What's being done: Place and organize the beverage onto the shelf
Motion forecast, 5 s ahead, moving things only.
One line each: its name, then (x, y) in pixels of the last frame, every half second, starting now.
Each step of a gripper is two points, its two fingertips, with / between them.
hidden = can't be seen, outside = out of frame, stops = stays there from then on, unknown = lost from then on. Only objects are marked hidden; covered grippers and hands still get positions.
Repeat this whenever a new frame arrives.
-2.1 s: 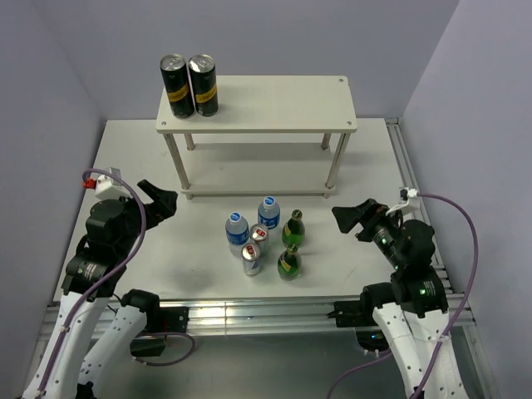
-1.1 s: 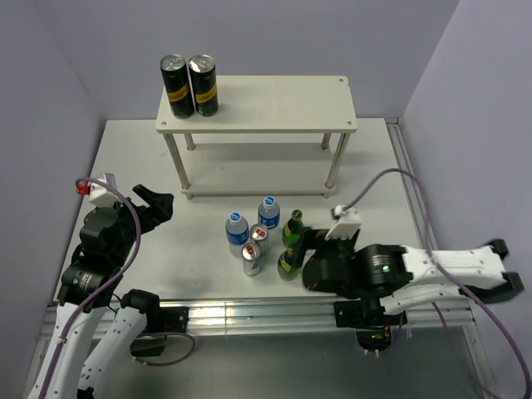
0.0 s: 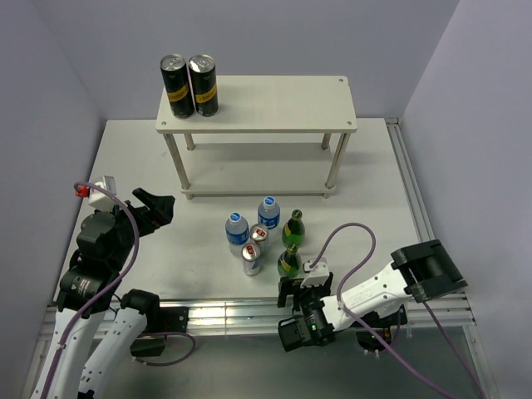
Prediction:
green glass bottle: (289, 263) (288, 263) (281, 256) (281, 257) (288, 257) (300, 253) (290, 259) (273, 272) (256, 290) (209, 303) (200, 270)
robot's right gripper: (281, 283)/(309, 280) (276, 272)/(304, 271) (270, 264)/(298, 262) (270, 264)/(298, 262) (277, 259)/(304, 253) (289, 254)/(314, 248) (288, 255)/(313, 248) (260, 283)/(287, 274) (241, 302)/(268, 291) (195, 318)/(226, 300) (185, 291)/(213, 269)

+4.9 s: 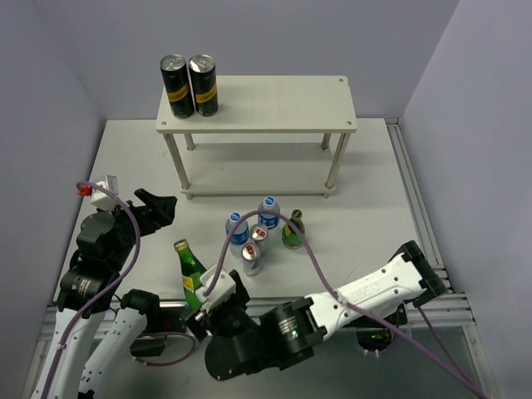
green glass bottle: (195, 283) (237, 173) (257, 124) (282, 84) (291, 77) (300, 91) (296, 88) (283, 82) (277, 81) stops
robot's left gripper: (149, 206)/(174, 198) (148, 206)/(173, 197) (147, 206)/(173, 197) (148, 206)/(173, 198) (145, 205)/(170, 196) (143, 205)/(168, 195) (140, 204)/(166, 195) stops
robot's right gripper: (187, 302)/(214, 279) (223, 192)/(254, 181) (240, 143)/(273, 135) (263, 96)/(295, 95) (274, 83)/(303, 83) (284, 95)/(313, 97) (281, 93)/(309, 96) (266, 88)/(294, 89) (259, 88)/(287, 88) (258, 91)/(290, 93) (257, 96)/(291, 97)

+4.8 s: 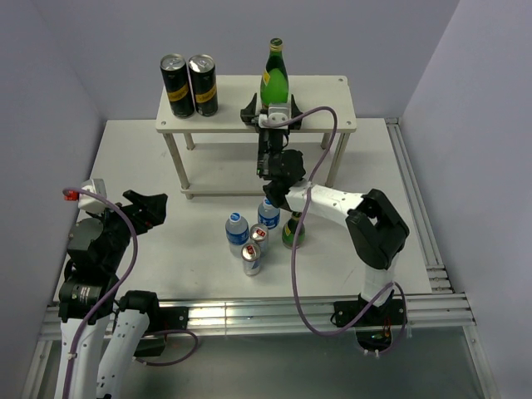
green glass bottle: (293, 231) (293, 231) hidden hidden (293, 231) (293, 231) (293, 231) (293, 231) (293, 229) (297, 227) (303, 217)
robot's right gripper: (257, 95)/(290, 96) (261, 104)/(295, 106) (256, 121)/(291, 120) (267, 162)/(306, 160) (283, 223)/(316, 221) (285, 249)/(313, 245) (279, 241)/(306, 239) (282, 231)/(309, 232) (280, 230)/(302, 229) (281, 228)/(303, 228) (287, 223)/(311, 222)

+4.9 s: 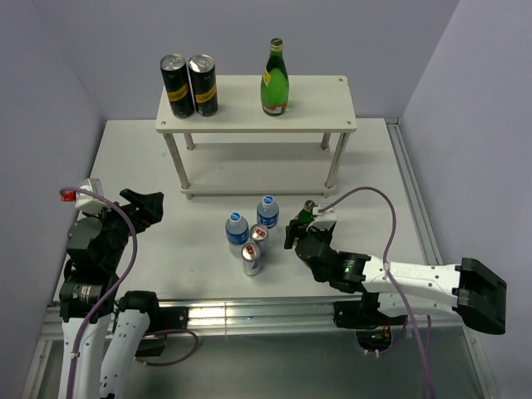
green glass bottle: (303, 223) (303, 169) (308, 119) (309, 94) (310, 83) stops
robot's left gripper: (135, 204)/(160, 193) (135, 204)/(160, 193) (135, 204)/(160, 193) (135, 204)/(160, 193) (135, 204)/(160, 193) (135, 204)/(160, 193) (135, 204)/(160, 193) (134, 204)/(159, 193) (133, 204)/(158, 193) (134, 203)/(159, 192) (150, 198)/(175, 189)
robot's right gripper: (287, 226)/(311, 225) (280, 175)/(308, 172) (288, 127)/(319, 125) (295, 104)/(323, 105) (292, 93)/(319, 95) (294, 86)/(321, 90) (293, 90)/(324, 95) (296, 97)/(328, 102) (291, 109)/(323, 111) (288, 149)/(321, 148) (267, 228)/(295, 220)

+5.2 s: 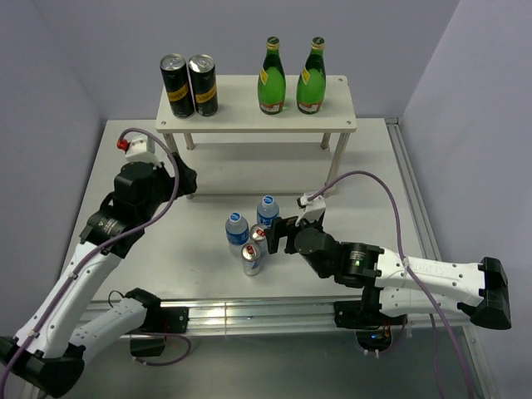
silver and blue can: (259, 239) (259, 239) (262, 238) (270, 244) (280, 252) (280, 252) (280, 254) (283, 256) (300, 221) (316, 186) (317, 175)
robot's left gripper: (165, 179)/(194, 172) (178, 206)/(209, 198) (177, 221)/(208, 214) (171, 231)/(202, 225) (165, 231)/(196, 223) (159, 232)/(190, 226) stops
robot's right gripper: (265, 230)/(294, 223) (260, 228)/(289, 222) (257, 213)/(285, 210) (252, 214)/(279, 210) (265, 220)/(293, 217) (264, 245)/(290, 238) (267, 255)/(287, 250) (272, 256)/(288, 251) (290, 229)/(308, 227) (308, 186)/(327, 190) (310, 173)/(328, 177)

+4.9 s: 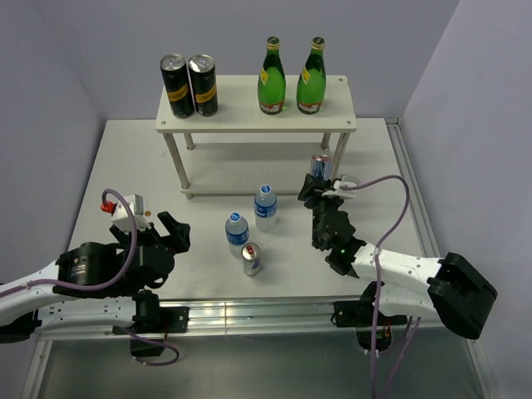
silver and blue can: (319, 174) (298, 184) (299, 202) (297, 198) (302, 197) (307, 174) (306, 159) (308, 150) stops
robot's right gripper: (308, 174)/(327, 178) (289, 185)/(307, 187) (294, 197)/(310, 200) (290, 191)/(306, 195) (296, 195)/(313, 198) (300, 169)/(317, 173) (296, 158)/(313, 160) (301, 147)/(317, 151) (301, 151)/(316, 155) (294, 152)/(319, 157) (288, 154)/(314, 157)

